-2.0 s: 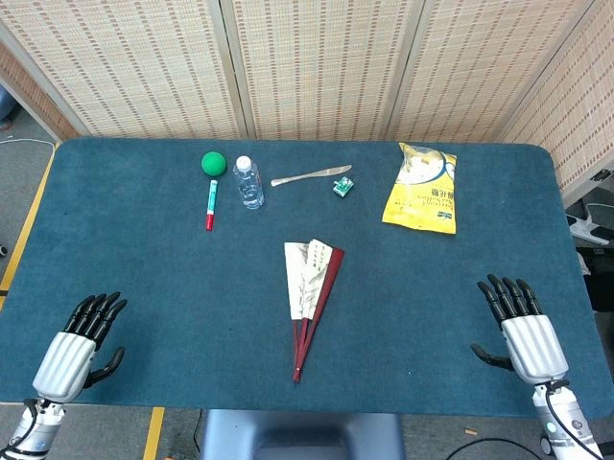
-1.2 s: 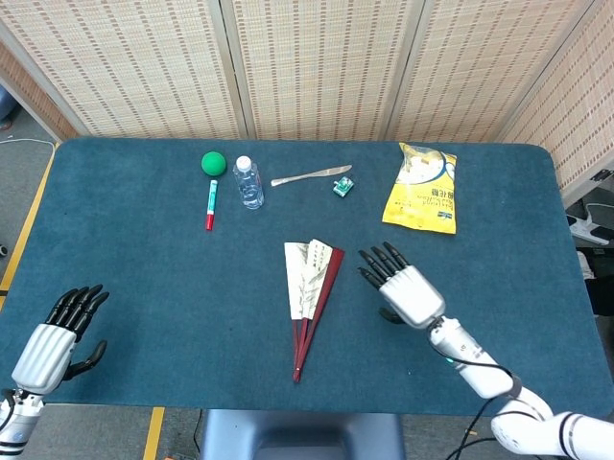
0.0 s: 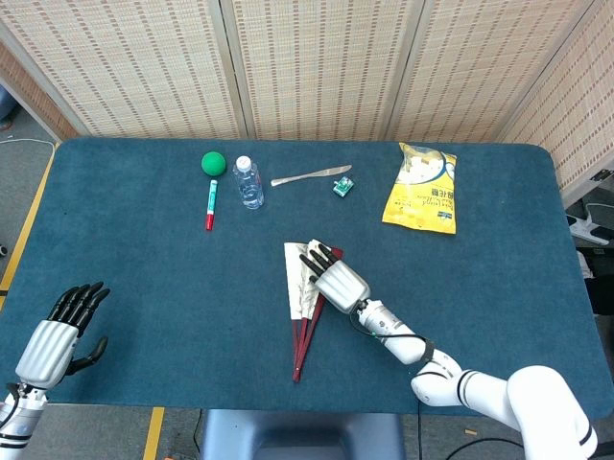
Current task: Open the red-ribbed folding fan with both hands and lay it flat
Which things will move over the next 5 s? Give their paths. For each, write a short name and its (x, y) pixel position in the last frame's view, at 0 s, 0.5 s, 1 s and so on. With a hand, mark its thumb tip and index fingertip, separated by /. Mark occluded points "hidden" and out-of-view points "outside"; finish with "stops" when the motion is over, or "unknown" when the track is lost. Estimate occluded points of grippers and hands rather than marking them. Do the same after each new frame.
red-ribbed folding fan: (310, 289) (310, 289) (310, 288) (307, 290) (304, 285) (283, 282) (227, 294) (186, 306) (178, 304) (174, 298) (171, 295)
left robot hand: (106, 337)/(109, 289) (102, 338)/(106, 290) (101, 339)/(105, 290) (106, 339)/(111, 292) (120, 339)/(128, 292) (144, 335)/(153, 287) (168, 324)/(181, 264) (181, 311)/(193, 244) (190, 299)/(193, 242) (202, 293)/(206, 243) (205, 287)/(210, 255)
right robot hand: (319, 289)/(311, 278) (318, 288)/(308, 276) (318, 288)/(309, 275) (315, 287)/(306, 270) (312, 285)/(304, 270) (295, 284)/(288, 271) (258, 286)/(253, 274) (232, 288)/(230, 275) (229, 284)/(226, 271) (225, 279)/(223, 268) (222, 278)/(221, 265)

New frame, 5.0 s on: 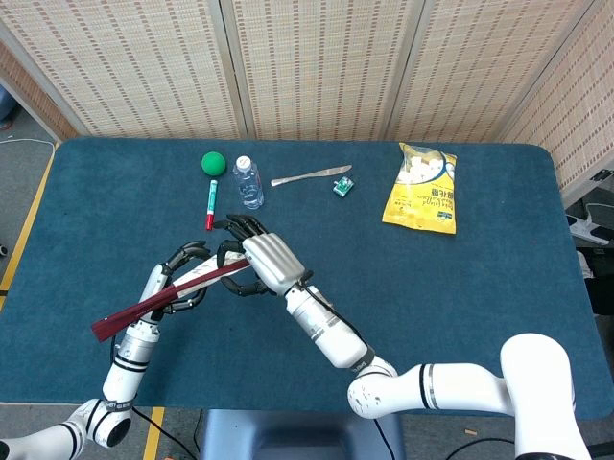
red-ribbed folding fan: (171, 295) (190, 264) (195, 262) (215, 253) (231, 252) (235, 252) (244, 254) (243, 255) (245, 261) (253, 277) (260, 284)
left robot hand: (205, 287)/(210, 255) (200, 281)/(204, 256) (195, 277)/(189, 255) (180, 262)/(172, 245) (166, 246)/(165, 229) (152, 236)/(157, 225) (144, 229)/(146, 220) (139, 222)/(139, 213) (138, 234)/(138, 213) (143, 264)/(141, 215) (152, 279)/(146, 222)
right robot hand: (222, 278)/(221, 265) (224, 276)/(227, 266) (235, 266)/(239, 258) (263, 261)/(267, 253) (287, 264)/(291, 256) (315, 268)/(317, 260) (336, 278)/(337, 271) (347, 290)/(347, 281) (349, 298)/(348, 289) (340, 316)/(336, 304) (345, 325)/(340, 313)

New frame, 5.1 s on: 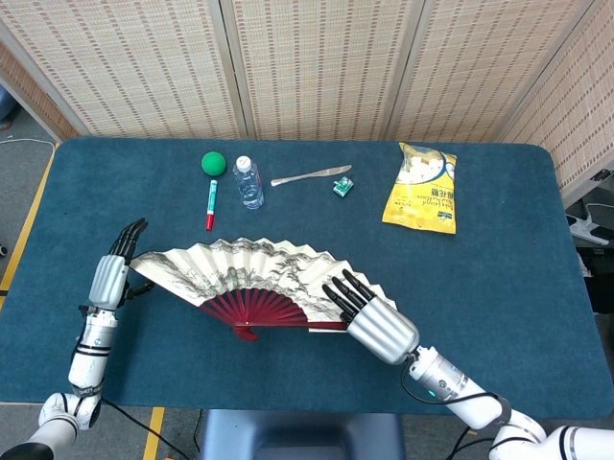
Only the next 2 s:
red-ribbed folding fan: (262, 285) (263, 291) (260, 294) (254, 297) (252, 308)
left robot hand: (154, 282)/(148, 223) (151, 299)/(152, 241) (139, 310)/(152, 254) (127, 313)/(142, 260) (115, 329)/(135, 284)
right robot hand: (346, 327)/(342, 314) (372, 322)/(346, 289) (403, 320)/(371, 279) (425, 320)/(390, 269) (433, 321)/(400, 270)

